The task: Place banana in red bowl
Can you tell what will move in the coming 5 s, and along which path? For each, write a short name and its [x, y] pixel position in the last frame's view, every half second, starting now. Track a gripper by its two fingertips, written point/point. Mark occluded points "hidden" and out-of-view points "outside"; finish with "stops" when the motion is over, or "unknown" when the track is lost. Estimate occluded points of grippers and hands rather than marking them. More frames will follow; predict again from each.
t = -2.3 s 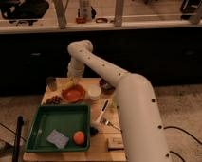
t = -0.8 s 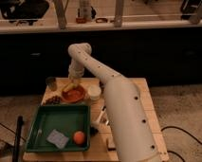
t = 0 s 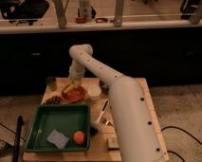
yellow banana: [70, 88] [72, 90] [74, 91] stops
robot gripper: [72, 85]/[76, 88] [68, 82]/[79, 90] [65, 80]/[82, 92] stops

